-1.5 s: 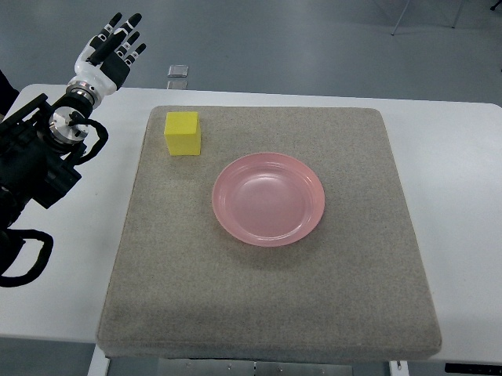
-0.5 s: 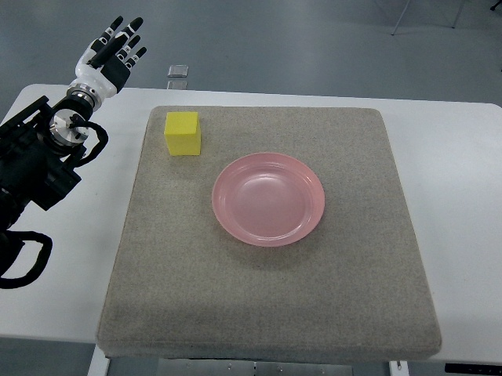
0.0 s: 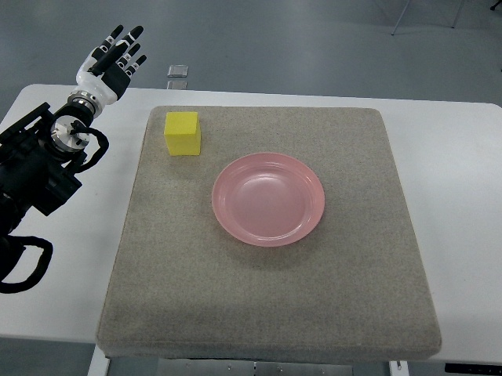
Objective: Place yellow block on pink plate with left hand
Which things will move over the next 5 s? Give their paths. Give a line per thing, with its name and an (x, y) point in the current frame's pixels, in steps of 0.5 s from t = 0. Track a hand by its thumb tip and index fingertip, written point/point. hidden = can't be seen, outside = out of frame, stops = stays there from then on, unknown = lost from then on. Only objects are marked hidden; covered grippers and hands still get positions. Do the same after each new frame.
yellow block: (183, 133) (183, 133) (183, 133) (183, 133) (183, 133) (183, 133) (183, 133) (183, 133) (183, 133) (183, 130) (186, 119)
black and white robot hand: (141, 28)/(121, 27) (154, 38)/(136, 25) (167, 48)/(151, 24) (175, 64)/(165, 28) (165, 105)/(177, 55) (166, 140)/(193, 98) (177, 147)/(202, 103) (189, 146)/(213, 103) (184, 152)/(211, 111) (185, 143)/(206, 113) (188, 129)/(205, 104)

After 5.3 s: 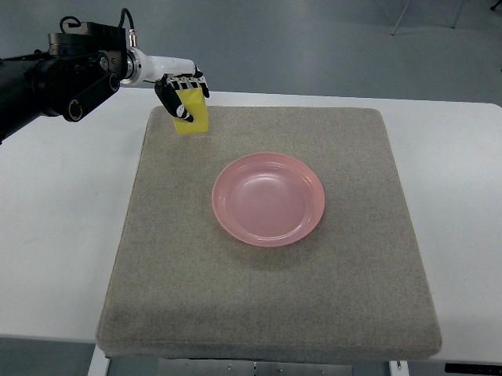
yellow block: (190, 110) (244, 131) (280, 155) (286, 169) (288, 174) (288, 179) stops
black and white robot hand: (191, 121)/(208, 96) (243, 141)/(266, 118) (276, 167)/(304, 147) (280, 181)/(311, 164) (281, 186)/(317, 166) (278, 189)/(324, 162) (258, 165)/(307, 128) (212, 116)/(250, 70) (170, 84)/(183, 33) (161, 44)/(140, 4) (157, 11)/(129, 2)

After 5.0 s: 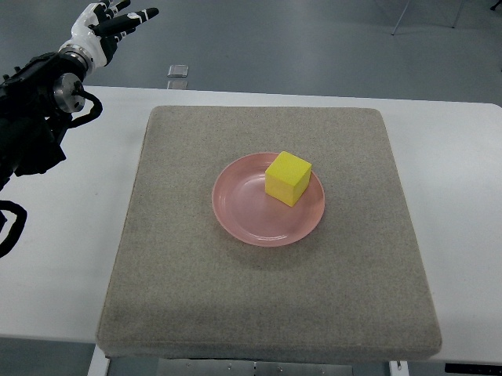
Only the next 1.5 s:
black and white robot hand: (157, 11)/(129, 2) (148, 2)/(122, 0) (153, 12)/(129, 2) (153, 16)/(128, 5)

